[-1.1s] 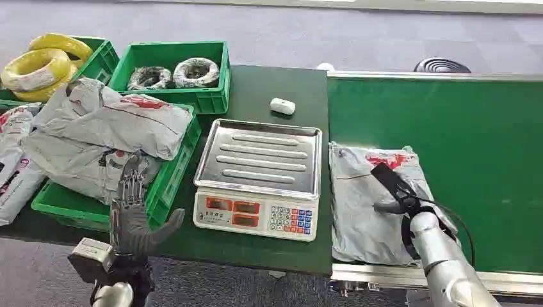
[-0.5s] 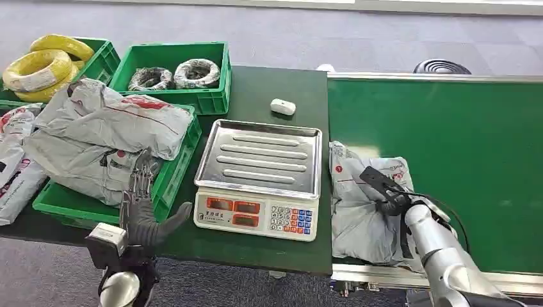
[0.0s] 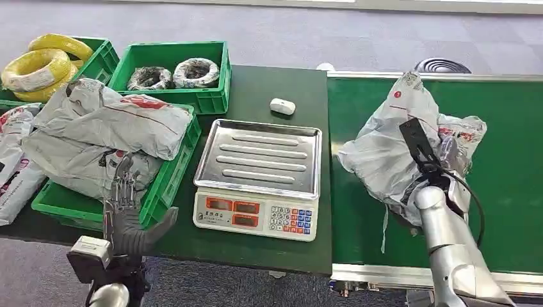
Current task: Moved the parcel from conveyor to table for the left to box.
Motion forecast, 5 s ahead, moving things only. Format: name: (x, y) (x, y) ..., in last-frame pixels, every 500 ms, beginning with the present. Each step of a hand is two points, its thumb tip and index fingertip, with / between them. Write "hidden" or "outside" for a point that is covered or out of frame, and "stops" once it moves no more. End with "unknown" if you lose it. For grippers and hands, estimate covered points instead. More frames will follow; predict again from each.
grey plastic mailer parcel: (409, 153) (441, 119) (359, 132) (278, 146) (268, 151) (271, 152) (281, 153) (296, 155) (294, 146) (195, 73) (102, 69)
left robot hand: (175, 209)/(129, 154) (171, 208)/(120, 154) (156, 197)/(100, 144) (141, 187)/(79, 133) (183, 173)/(141, 116) (227, 169)/(204, 116) (254, 172)/(244, 131) (273, 179)/(273, 152) (270, 164)/(266, 143) (155, 91)/(130, 74) (57, 92)/(24, 76)
right robot hand: (419, 163)/(440, 140) (454, 140)/(479, 121) (370, 138)/(389, 109) (287, 135)/(298, 96) (275, 120)/(297, 68) (341, 116)/(390, 70) (382, 127)/(447, 86) (397, 148)/(467, 107) (405, 157)/(478, 117) (421, 179)/(499, 144) (429, 186)/(510, 152)

